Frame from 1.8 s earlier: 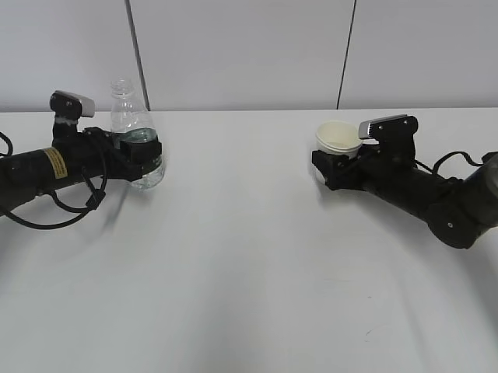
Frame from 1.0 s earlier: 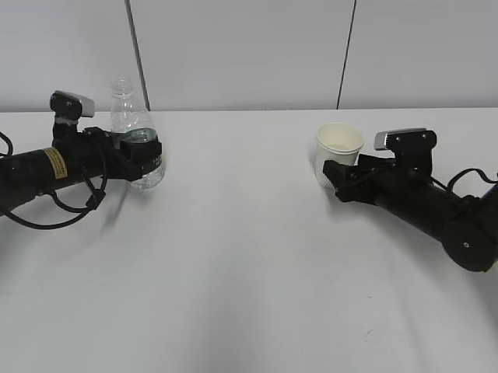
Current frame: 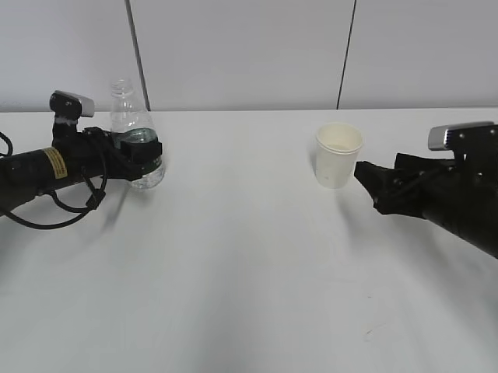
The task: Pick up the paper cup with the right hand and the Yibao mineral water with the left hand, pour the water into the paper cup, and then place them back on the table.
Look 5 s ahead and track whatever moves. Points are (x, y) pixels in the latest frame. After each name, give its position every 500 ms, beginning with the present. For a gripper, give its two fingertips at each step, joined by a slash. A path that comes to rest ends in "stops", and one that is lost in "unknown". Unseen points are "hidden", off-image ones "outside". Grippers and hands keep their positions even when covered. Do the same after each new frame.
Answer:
robot's left gripper: (145, 141)/(158, 147) (144, 135)/(165, 144) (144, 124)/(165, 133) (136, 96)/(158, 106) (111, 55)/(138, 61) (65, 34)/(96, 28) (42, 32)/(76, 25) (56, 18)/(85, 6) (59, 14)/(86, 2) (56, 13)/outside (55, 2)/outside
robot's right gripper: (360, 170)/(395, 164) (369, 148)/(405, 141) (377, 137)/(415, 129) (384, 123)/(424, 114) (384, 90)/(424, 85) (372, 28)/(410, 30) (372, 3)/(411, 8) (369, 15)/(408, 18) outside outside outside

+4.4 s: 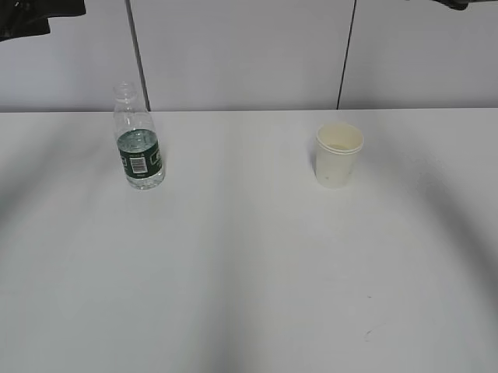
robot's left gripper: (52, 17)/(76, 4) (63, 4)/outside outside outside (24, 39)/(53, 35) (26, 55)/(54, 54) (5, 18)/(36, 17) (8, 4)/(37, 2) outside outside outside

